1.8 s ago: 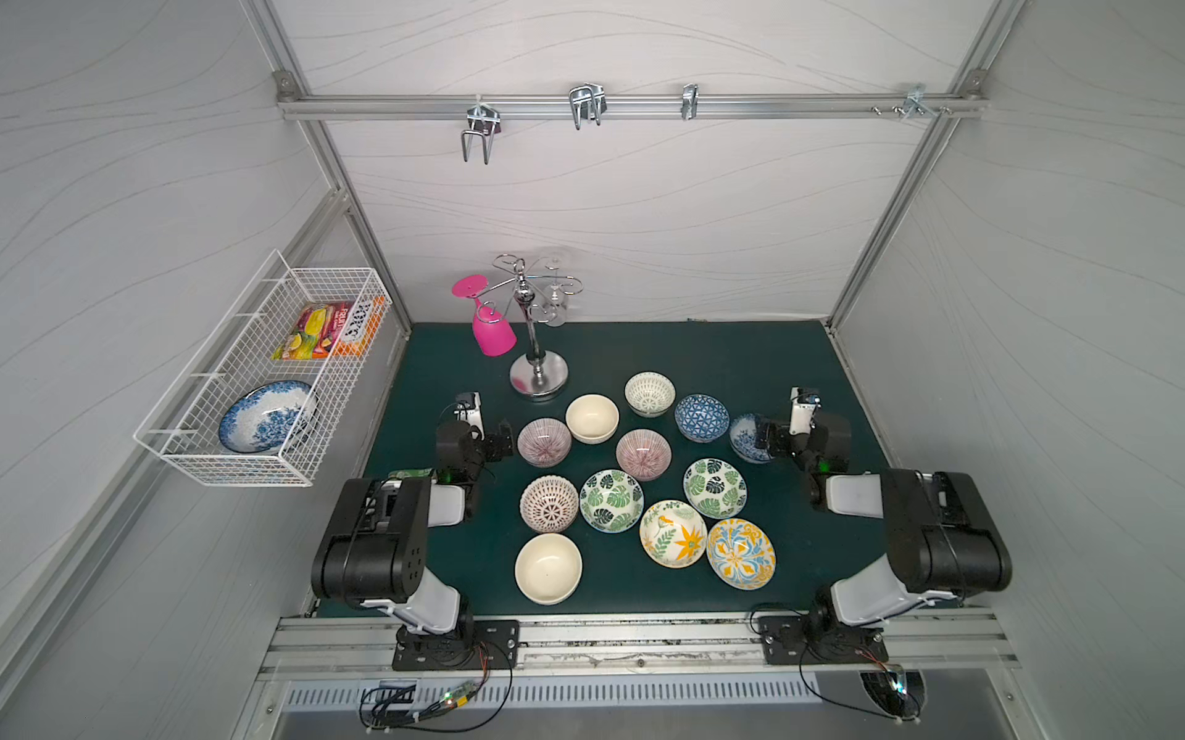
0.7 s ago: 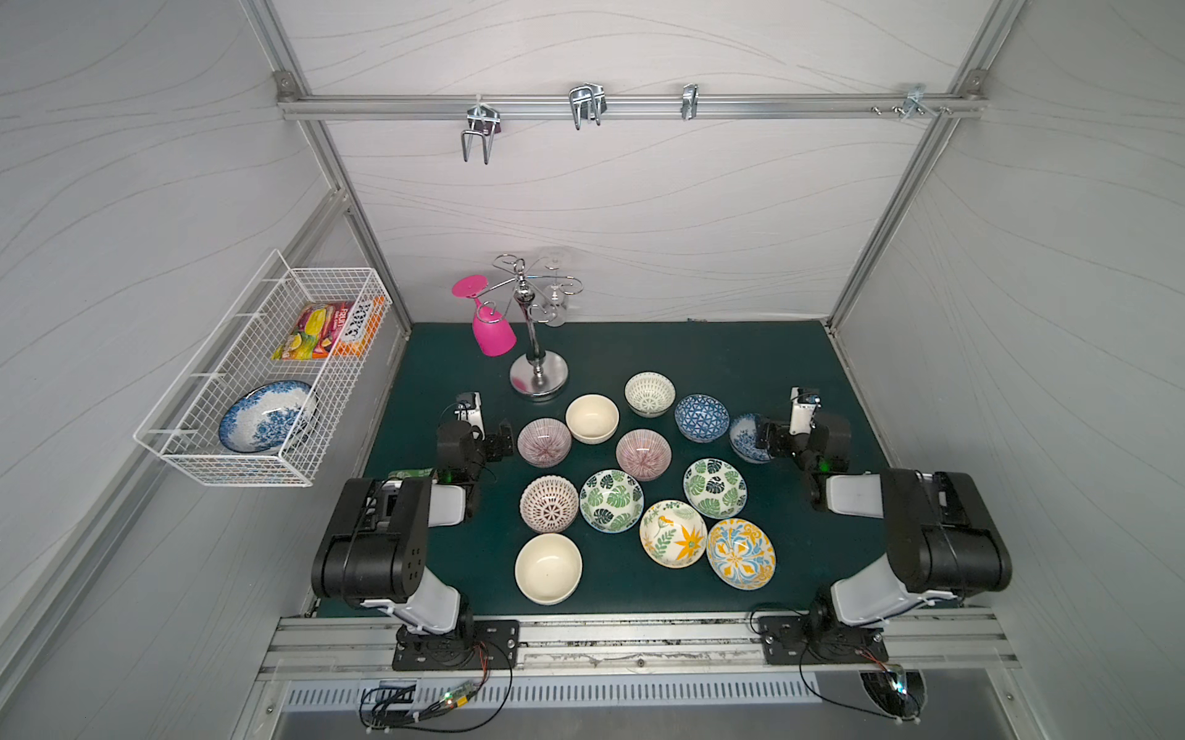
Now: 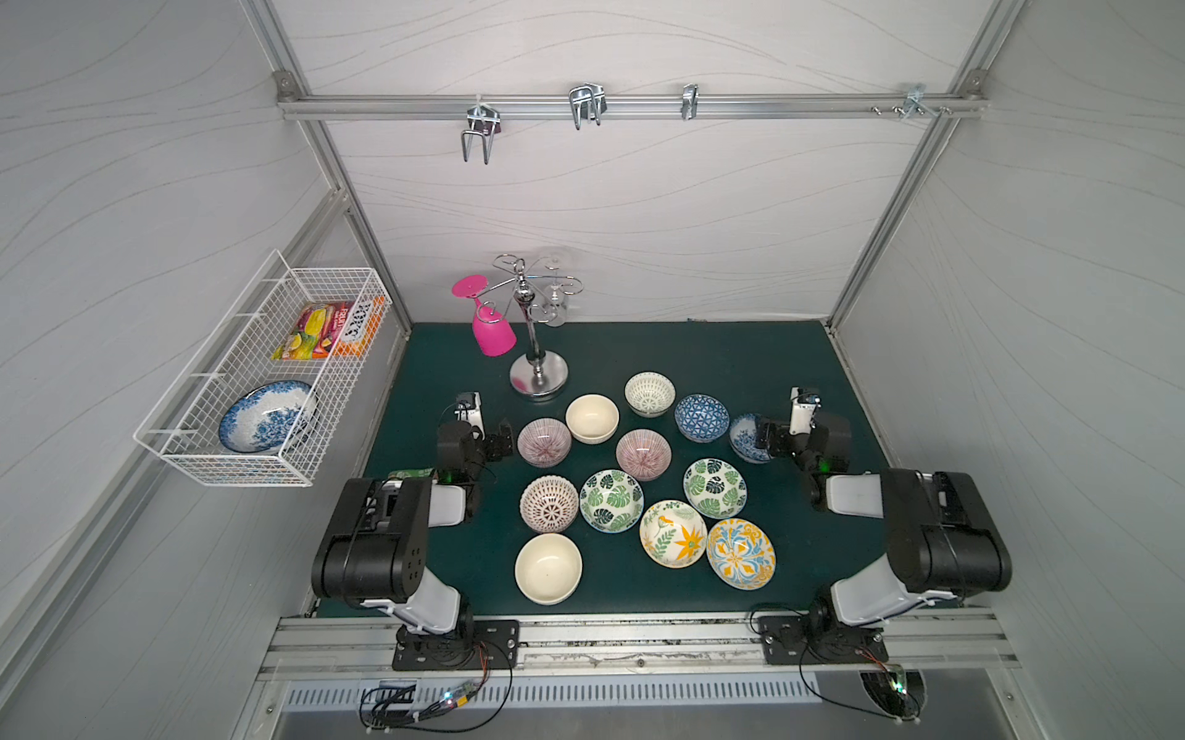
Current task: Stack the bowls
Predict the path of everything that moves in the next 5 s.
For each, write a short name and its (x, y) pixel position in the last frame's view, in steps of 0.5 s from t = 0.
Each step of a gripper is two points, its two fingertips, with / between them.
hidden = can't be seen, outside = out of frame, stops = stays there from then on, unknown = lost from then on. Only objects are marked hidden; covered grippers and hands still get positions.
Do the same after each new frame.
robot's left gripper: (465, 423)/(508, 421) (465, 424)/(508, 423) (464, 424)/(508, 423) (446, 421)/(491, 413) (397, 420)/(437, 387) (415, 428)/(462, 397) (464, 464)/(504, 435) (487, 473)/(523, 443) (501, 467)/(533, 439) (512, 468)/(541, 441) (513, 477)/(540, 449)
robot's right gripper: (757, 419)/(798, 420) (757, 419)/(798, 420) (757, 419)/(798, 420) (755, 416)/(798, 417) (782, 381)/(829, 388) (797, 369)/(834, 397) (689, 403)/(728, 413) (651, 387)/(685, 394) (665, 365)/(693, 374) (659, 375)/(680, 381) (663, 392)/(676, 395)

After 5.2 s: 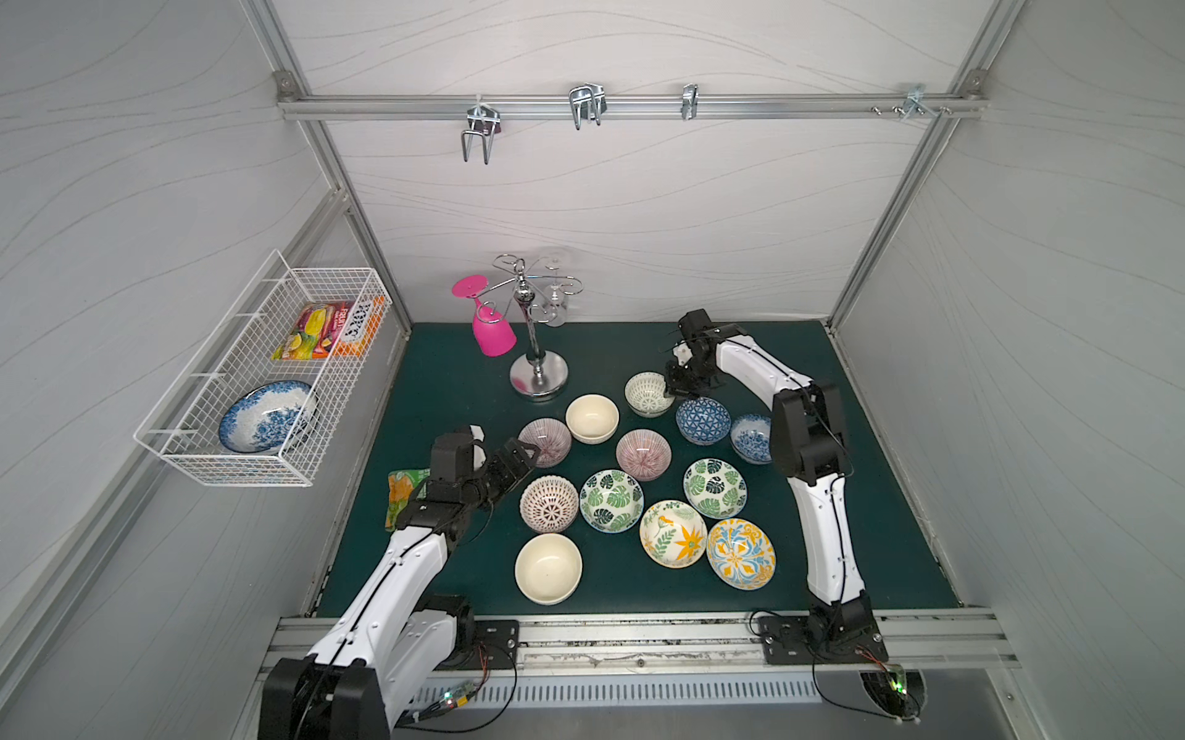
white bowl with green geometric pattern: (650, 394) (675, 388) stops
robot's left gripper: (513, 477)/(539, 449) (512, 477)/(539, 448) (512, 478)/(539, 450) (512, 479)/(538, 451) (511, 478)/(537, 450) (511, 478)/(537, 450) (510, 477)/(536, 449) (493, 512)/(522, 480) (502, 574)/(531, 551) (511, 586)/(533, 575) (521, 573)/(526, 571)
robot's right gripper: (665, 395)/(673, 397) (695, 392)/(699, 394) (673, 375)/(699, 382) (600, 401)/(626, 401) (612, 420)/(619, 420) (628, 414)/(630, 414) (626, 407)/(638, 407) (606, 434)/(630, 430) (615, 495)/(642, 487) (623, 489)/(649, 482) (643, 483)/(669, 479)

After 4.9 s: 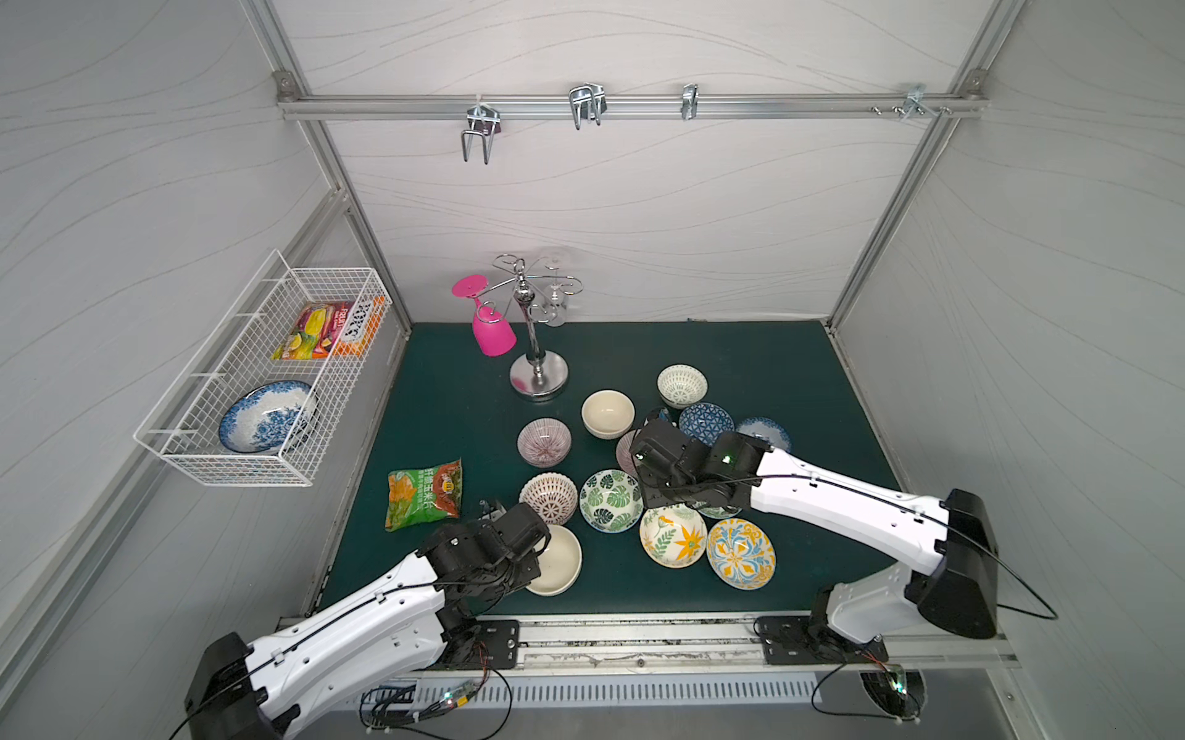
cream bowl: (548, 559) (574, 555) (594, 445) (605, 405) stops
robot's left gripper: (522, 573)/(526, 571) (546, 563)/(550, 562) (569, 450)/(573, 448) (585, 415)/(589, 414) (582, 413)/(586, 412) (581, 412)/(585, 411) (580, 408)/(602, 402) (542, 432)/(584, 415) (504, 479)/(546, 459) stops
robot's right gripper: (640, 486)/(666, 481) (661, 457)/(687, 457) (686, 438)/(733, 444) (691, 427)/(737, 436) (678, 429)/(723, 436) (671, 435)/(715, 441) (673, 442)/(711, 448) (667, 455)/(689, 459) (660, 458)/(679, 463) (667, 454)/(674, 456) (686, 438)/(688, 439)

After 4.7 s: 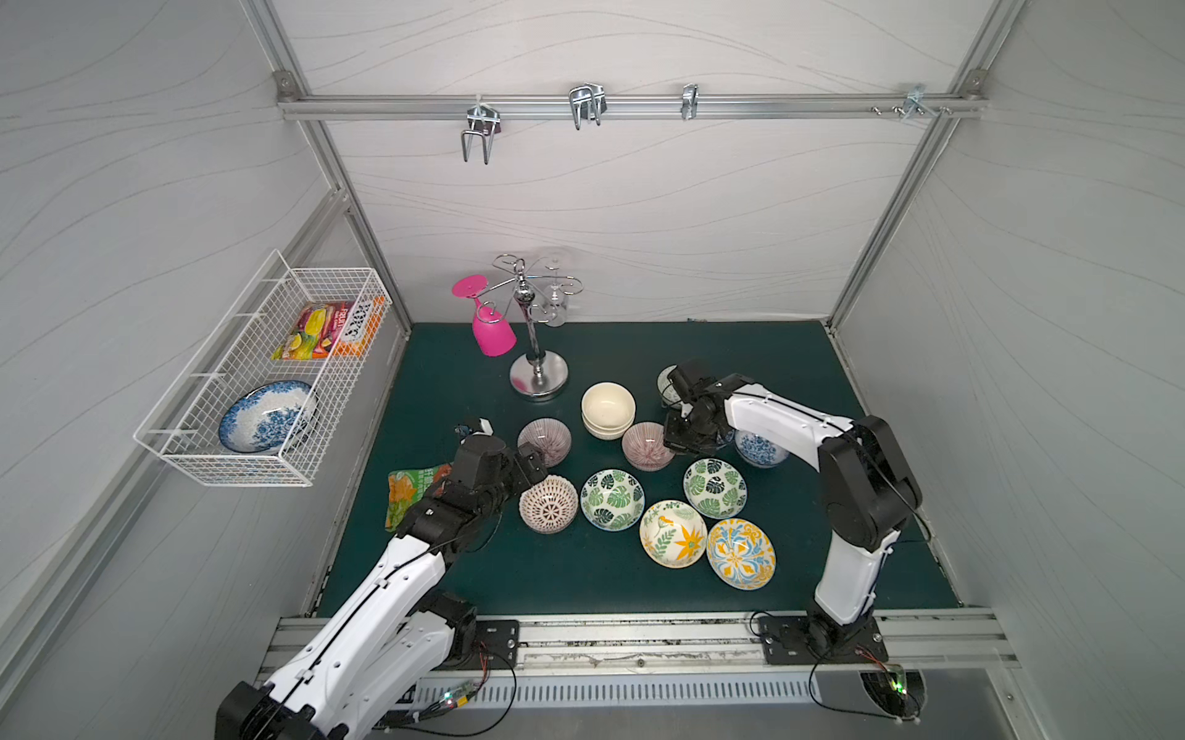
pink patterned bowl: (648, 446) (655, 435) (663, 424) stops
pink patterned bowl: (544, 442) (544, 442) (544, 442) (544, 442) (544, 444) (585, 435) (626, 426) (666, 416) stops
robot's left gripper: (500, 473)/(541, 452) (501, 475)/(540, 453) (496, 476)/(527, 449) (510, 466)/(532, 449) (523, 460)/(526, 458) (514, 455)/(516, 453) (586, 427)/(588, 426) (639, 422)/(641, 421) (644, 424)/(647, 423) (643, 424)/(646, 423) (641, 419)/(653, 416)
robot's right gripper: (673, 449)/(676, 450) (686, 430)/(688, 431) (672, 423)/(691, 429) (666, 410)/(688, 414) (678, 423)/(699, 427) (696, 417)/(738, 430) (715, 411)/(757, 426) (725, 418)/(767, 434) stops

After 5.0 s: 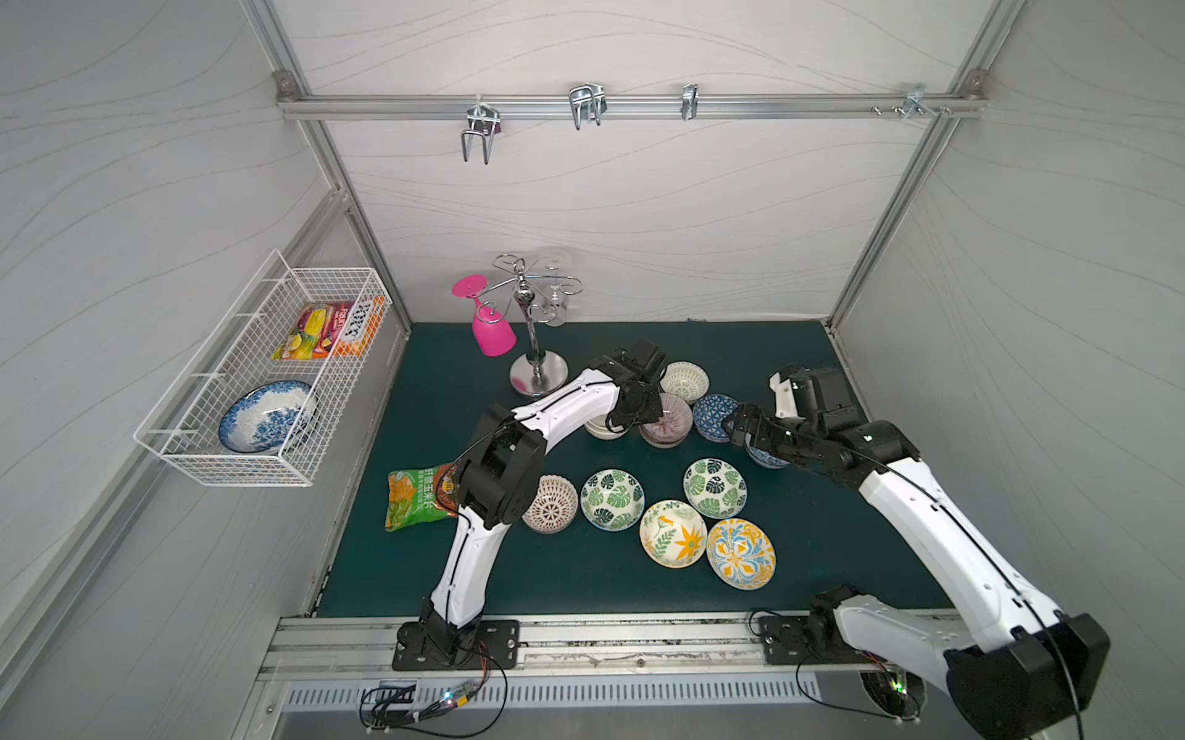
blue and white floral bowl: (772, 442) (772, 442) (772, 442) (772, 442) (772, 442) (772, 442) (772, 442) (760, 425) (747, 408) (734, 397) (723, 408)
robot's left gripper: (641, 419)/(653, 416) (641, 410)/(666, 403) (622, 404)/(651, 394) (526, 460)/(568, 446) stops
robot's right gripper: (723, 424)/(764, 439) (734, 420)/(776, 438) (763, 420)/(793, 448) (770, 423)/(800, 450) (756, 416)/(782, 436) (790, 441)/(816, 471) (785, 450)/(802, 468) (791, 461)/(793, 464) (801, 455)/(803, 457) (753, 406)/(756, 408) (744, 418)/(746, 419)

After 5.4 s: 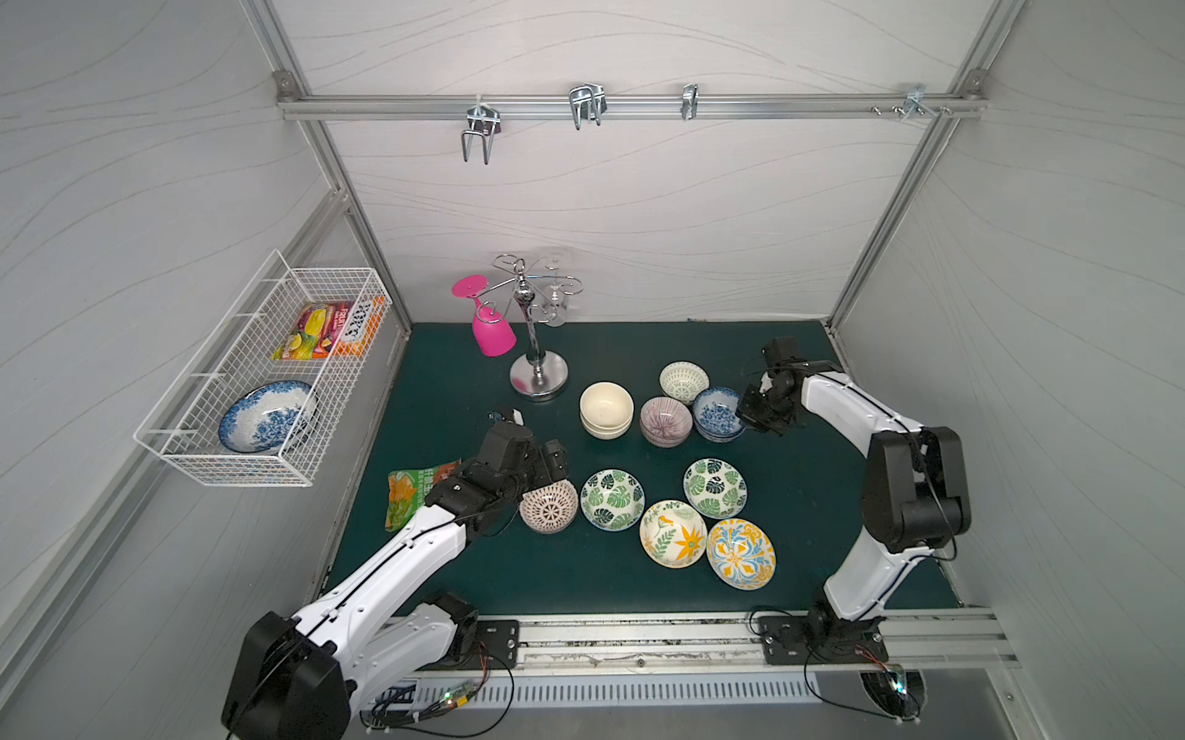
green leaf patterned bowl: (715, 488) (715, 488) (715, 488) (715, 488) (715, 488) (712, 482) (708, 471) stops
robot's right gripper: (740, 422)/(743, 423) (728, 414)/(752, 428) (740, 424)/(770, 440) (732, 491)/(763, 505) (728, 488)/(753, 501) (730, 491)/(738, 495) (727, 482)/(730, 483) (719, 473)/(722, 474) (708, 465)/(734, 475) (639, 498)/(667, 494) (627, 497)/(647, 494)

